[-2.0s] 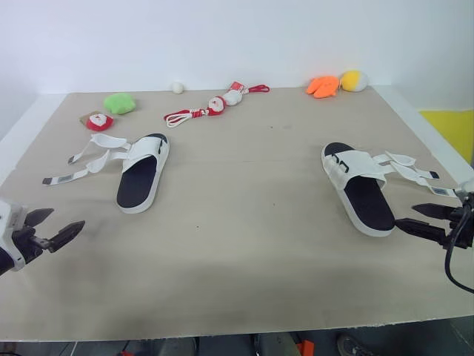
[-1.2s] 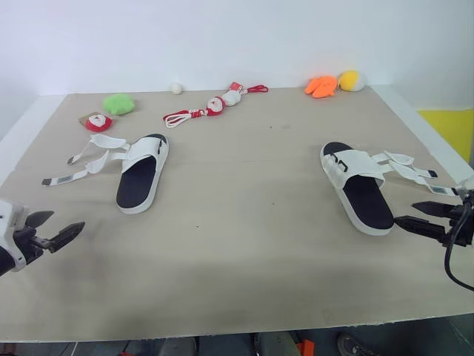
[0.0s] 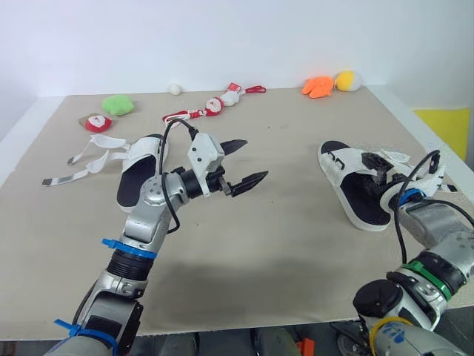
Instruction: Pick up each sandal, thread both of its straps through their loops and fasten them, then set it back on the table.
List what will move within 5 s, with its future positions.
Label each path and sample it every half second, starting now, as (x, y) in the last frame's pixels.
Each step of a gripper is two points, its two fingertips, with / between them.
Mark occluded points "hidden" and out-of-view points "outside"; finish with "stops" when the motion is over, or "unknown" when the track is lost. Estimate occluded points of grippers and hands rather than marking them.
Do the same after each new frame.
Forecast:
white sandal with black insole: (361, 182) (361, 182) (353, 176) (294, 178) (270, 200) (259, 226) (256, 231) stops
left gripper: (248, 142)/(269, 171) (250, 162)/(270, 191) (237, 160)/(255, 188) (201, 163)/(220, 188) (188, 173)/(205, 199) (181, 186)/(196, 213) (181, 193)/(195, 220) (190, 197)/(201, 225) (207, 215)/(210, 218) (212, 211)/(212, 216) (213, 209)/(218, 216)
right gripper: (361, 154)/(355, 171) (358, 159)/(357, 171) (345, 156)/(347, 164) (286, 162)/(289, 169) (262, 188)/(266, 193) (250, 219)/(254, 222) (245, 225)/(250, 228) (271, 220)/(276, 228) (287, 187)/(298, 194) (282, 176)/(293, 185) (278, 171)/(289, 181)

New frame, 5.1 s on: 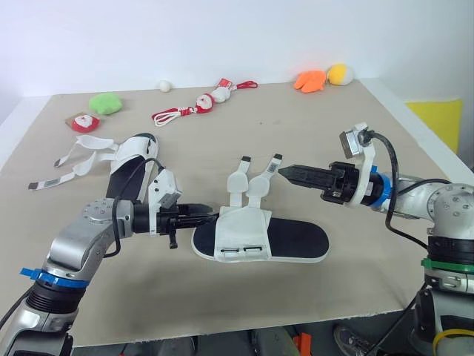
left gripper: (213, 208)/(219, 217) (214, 218)/(219, 224) (216, 227)/(218, 232) (216, 233)/(218, 237) stops
right gripper: (278, 171)/(289, 180) (272, 165)/(283, 179) (267, 160)/(277, 178) (262, 158)/(271, 176) (259, 161)/(265, 173) (254, 153)/(257, 157) (240, 186)/(243, 189) (236, 216)/(243, 229) (251, 230)/(259, 244) (276, 285)/(272, 245) (248, 275)/(259, 259)

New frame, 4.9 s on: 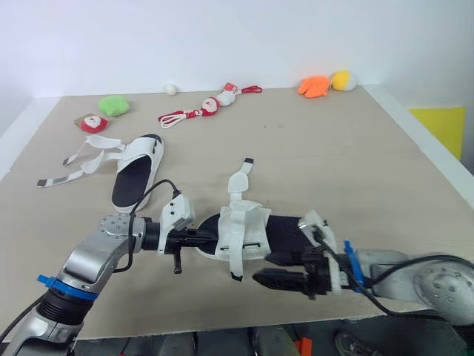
white sandal with black insole: (258, 233) (258, 233) (258, 232) (260, 231) (262, 231) (264, 234) (264, 234) (265, 236) stops
right gripper: (252, 277)/(264, 258) (232, 269)/(239, 265) (231, 242)/(235, 244) (240, 219)/(243, 221) (246, 211)/(250, 212) (248, 214)/(252, 216) (247, 215)/(251, 217) (246, 219)/(250, 220) (247, 231)/(250, 232) (252, 253)/(259, 248) (258, 275)/(268, 264)

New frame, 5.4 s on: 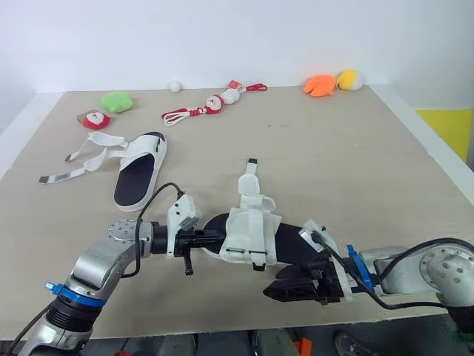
white sandal with black insole: (266, 239) (264, 234) (268, 237) (273, 242) (271, 238) (270, 239) (274, 238) stops
right gripper: (263, 292)/(276, 277) (252, 263)/(256, 264) (257, 279)/(260, 277) (261, 294)/(264, 291) (259, 289)/(262, 286) (298, 317)/(297, 274) (279, 273)/(286, 271) (270, 259)/(278, 269) (271, 279)/(277, 284) (276, 300)/(280, 303) (268, 259)/(271, 260)

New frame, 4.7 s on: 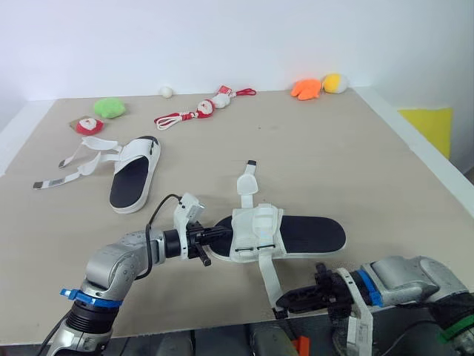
right gripper: (276, 303)/(281, 306) (263, 238)/(266, 236) (257, 212)/(260, 209) (253, 195)/(256, 194) (256, 186)/(259, 185) (260, 183)/(263, 182) (264, 184)/(267, 183) (264, 188)/(267, 187) (264, 194)/(267, 192) (264, 181)/(275, 185) (252, 165)/(266, 179)

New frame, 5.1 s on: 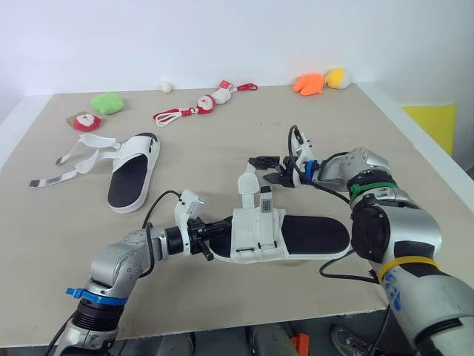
white sandal with black insole: (276, 231) (274, 231) (274, 230) (274, 231) (275, 236) (277, 239) (278, 240) (280, 242) (280, 241) (280, 240) (281, 237)
right gripper: (248, 160)/(262, 177) (237, 169)/(243, 174) (231, 162)/(236, 165) (223, 182)/(226, 184) (219, 227)/(223, 230) (229, 249)/(234, 248) (242, 272)/(248, 262) (254, 294)/(262, 277) (242, 286)/(248, 276) (224, 271)/(228, 271) (225, 220)/(229, 221)

